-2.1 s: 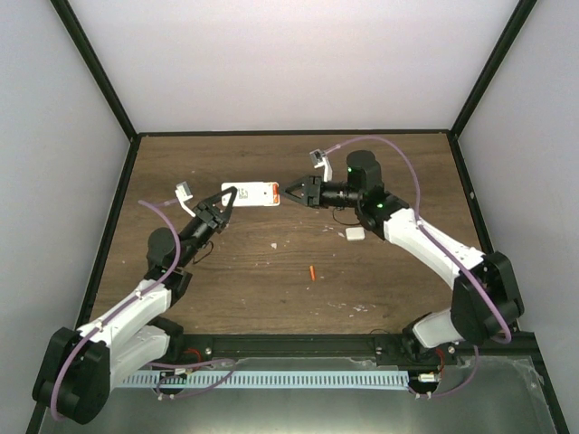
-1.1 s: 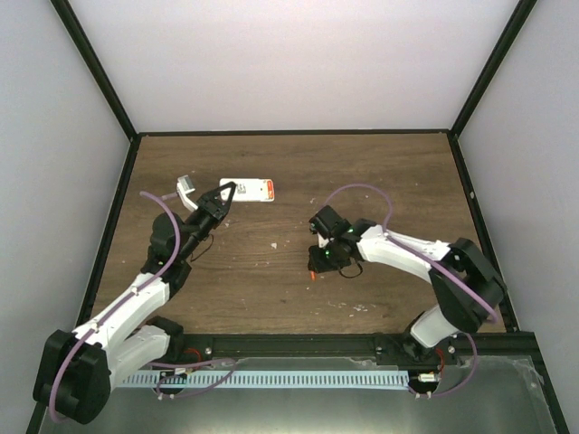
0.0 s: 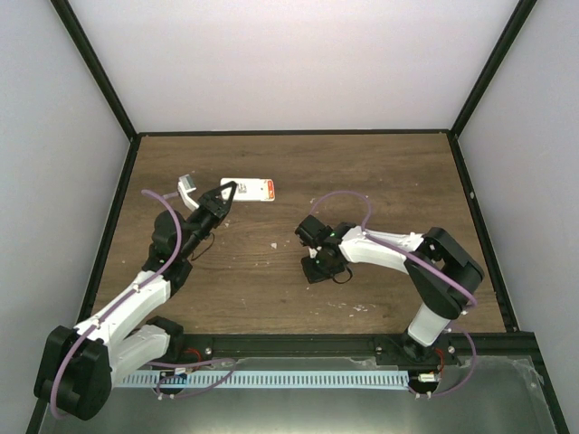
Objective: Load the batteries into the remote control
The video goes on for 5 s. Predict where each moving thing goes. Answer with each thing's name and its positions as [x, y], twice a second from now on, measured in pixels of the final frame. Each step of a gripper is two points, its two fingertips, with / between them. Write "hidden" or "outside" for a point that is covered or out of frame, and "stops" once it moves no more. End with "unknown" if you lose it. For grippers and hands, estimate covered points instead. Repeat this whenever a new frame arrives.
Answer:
white remote control: [248, 190] [248, 193] [257, 198] [262, 200] stops
robot's left gripper: [234, 185]/[235, 183] [235, 190]/[235, 188] [244, 194]/[245, 192] [248, 195]/[249, 193] [249, 193]/[250, 192] [250, 195]/[251, 193] stops
robot's right gripper: [313, 277]/[314, 277] [303, 252]/[304, 252] [287, 217]/[288, 217] [292, 211]/[293, 211] [286, 210]/[287, 209] [286, 209]/[287, 209] [284, 208]/[286, 208] [285, 212]/[287, 212] [283, 210]/[286, 209] [286, 211]/[288, 210] [289, 212]/[291, 211]

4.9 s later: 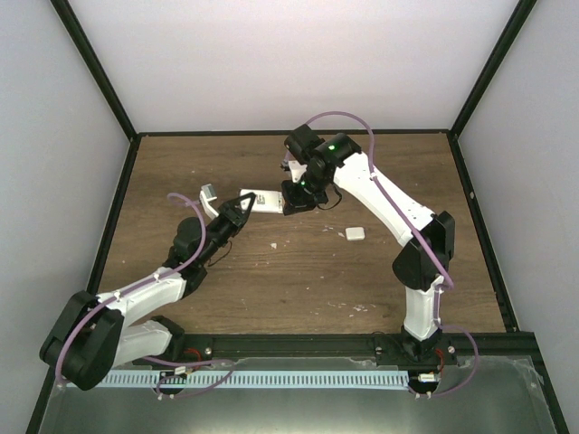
white remote control: [265, 202] [266, 200] [266, 198] [258, 191] [257, 188] [257, 188] [256, 187] [256, 187] [255, 189] [261, 193] [277, 203]
orange battery: hidden hidden [289, 210] hidden hidden hidden hidden hidden hidden [315, 204] [309, 203]
robot's left gripper: [254, 196]/[255, 194] [254, 195]/[255, 193] [253, 193]/[254, 191] [246, 188]/[247, 187] [245, 183]/[246, 182] [244, 182]/[245, 181] [244, 183]/[245, 182] [243, 183]/[245, 182] [243, 183]/[244, 182] [250, 189]/[251, 188] [265, 199]/[266, 197]
robot's right gripper: [289, 211]/[291, 211] [291, 212]/[292, 211] [298, 212]/[299, 211] [332, 246]/[333, 246] [328, 248]/[329, 248] [321, 243]/[325, 242] [321, 243]/[325, 242] [322, 246]/[326, 245] [324, 247]/[325, 246] [320, 215]/[321, 215] [311, 210]/[312, 210]

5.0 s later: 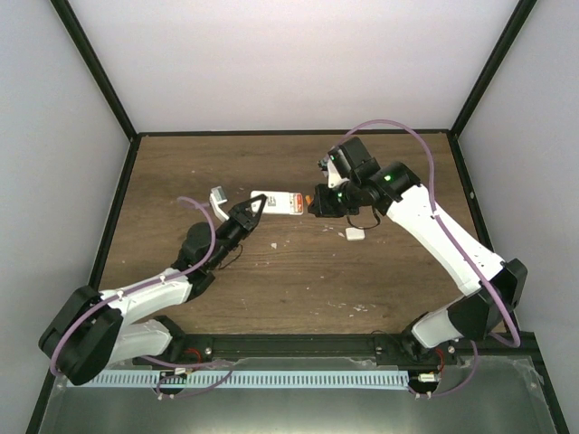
white remote control: [277, 203] [281, 205] [281, 206] [281, 207] [281, 207] [281, 206] [282, 207] [272, 198] [262, 190] [259, 196] [266, 203]
orange battery: [309, 203] [305, 204] [301, 204] [299, 205] [298, 205] [298, 204] [301, 207] [290, 196] [280, 185] [276, 189] [283, 199]
robot's left gripper: [264, 198]/[265, 196] [269, 201]/[270, 200] [270, 203]/[271, 201] [269, 204]/[270, 202] [269, 203]/[270, 201] [269, 203]/[270, 201] [269, 203]/[270, 201] [266, 201]/[267, 199] [247, 189]/[246, 187] [243, 195]/[242, 192] [252, 202]/[251, 199]
robot's right gripper: [313, 209]/[314, 209] [309, 214]/[310, 214] [305, 215]/[306, 216] [304, 214]/[305, 214] [302, 213]/[304, 213] [302, 210]/[305, 210] [296, 205]/[304, 205] [303, 187]/[326, 185] [311, 185]/[329, 187] [299, 184]/[310, 190] [291, 191]/[300, 198]

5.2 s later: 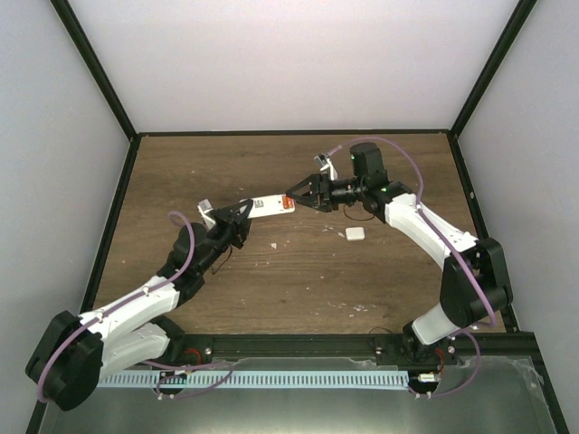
white remote control: [268, 206] [269, 208] [270, 209] [271, 208] [272, 208] [273, 206] [274, 205] [275, 202] [274, 196] stops
orange battery: [285, 203] [287, 204] [289, 205] [289, 205] [290, 205] [291, 203] [292, 201] [293, 198] [292, 192] [291, 187] [295, 191]
robot's left gripper: [254, 205]/[253, 201] [256, 206]/[255, 202] [257, 207]/[256, 203] [257, 206]/[256, 202] [259, 206]/[258, 202] [260, 205]/[258, 202] [261, 204]/[260, 201] [261, 201]/[260, 198] [261, 196]/[260, 193] [261, 191]/[260, 188] [262, 191]/[260, 188]
robot's right gripper: [288, 194]/[296, 201] [286, 197]/[294, 202] [286, 200]/[296, 206] [285, 202]/[295, 207] [285, 203]/[293, 207] [285, 203]/[292, 207] [285, 204]/[291, 208] [285, 201]/[289, 204] [285, 197]/[288, 200] [282, 195]/[285, 198] [288, 192]/[292, 196]

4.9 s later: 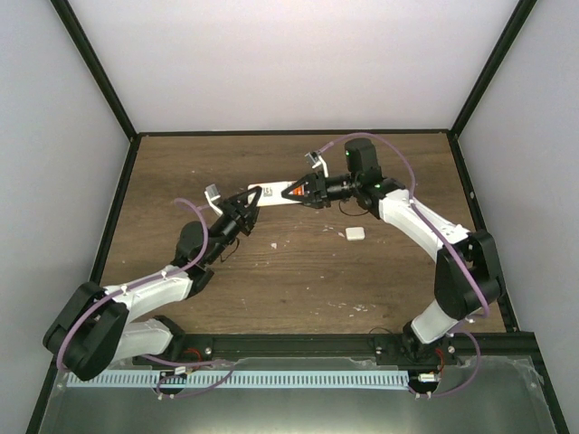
white remote control: [276, 193] [275, 193] [277, 194] [264, 196] [250, 205] [252, 213] [254, 214] [255, 215] [258, 219] [273, 224] [274, 225]
orange battery: [295, 191] [294, 190] [296, 192] [282, 195] [268, 207] [270, 217] [271, 219] [272, 219] [274, 225] [287, 233] [289, 235]
white battery cover: [355, 233] [355, 233] [355, 233] [355, 233] [355, 233] [355, 233] [355, 233] [355, 233] hidden [312, 220] [301, 231]
robot's left gripper: [262, 191]/[261, 188] [261, 191]/[260, 188] [263, 191]/[262, 189] [254, 192]/[254, 190] [237, 201]/[239, 199] [243, 206]/[245, 204] [245, 207]/[247, 205] [245, 207]/[247, 205] [250, 211]/[252, 210] [263, 213]/[264, 211] [265, 214]/[266, 213]
robot's right gripper: [285, 194]/[288, 198] [293, 192]/[296, 195] [294, 194]/[295, 197] [312, 186]/[323, 189] [345, 205]/[374, 203] [350, 230]/[378, 228] [344, 237]/[370, 235] [348, 236]/[364, 234] [341, 233]/[355, 230] [310, 228]/[320, 217] [298, 240]/[307, 228]

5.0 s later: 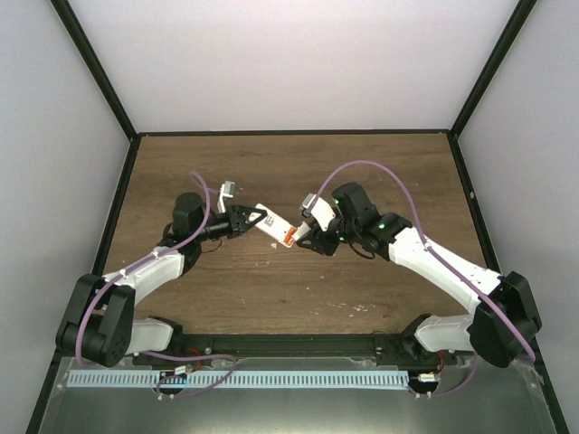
white remote control: [274, 225] [274, 225] [273, 228] [272, 232] [268, 245] [268, 252] [267, 252] [266, 251] [264, 251] stops
orange battery: [289, 235] hidden hidden hidden [281, 254] [281, 258] [280, 259] hidden hidden hidden hidden
white battery cover: [301, 231] [293, 235] [288, 238] [288, 241] [288, 248] [286, 259] [284, 261] [281, 259] [278, 257] [276, 255] [274, 254]
robot's left gripper: [265, 214]/[266, 213] [265, 214]/[266, 213] [265, 217]/[267, 215] [264, 220]/[265, 219] [259, 234]/[261, 233] [258, 239]/[260, 238] [255, 240]/[256, 239] stops
robot's right gripper: [300, 240]/[308, 228] [292, 243]/[300, 230] [288, 246]/[296, 232] [287, 248]/[294, 234] [289, 256]/[296, 242] [287, 266]/[292, 252] [287, 269]/[291, 255] [284, 263]/[288, 249] [283, 264]/[287, 250] [281, 261]/[284, 247] [279, 260]/[283, 246]

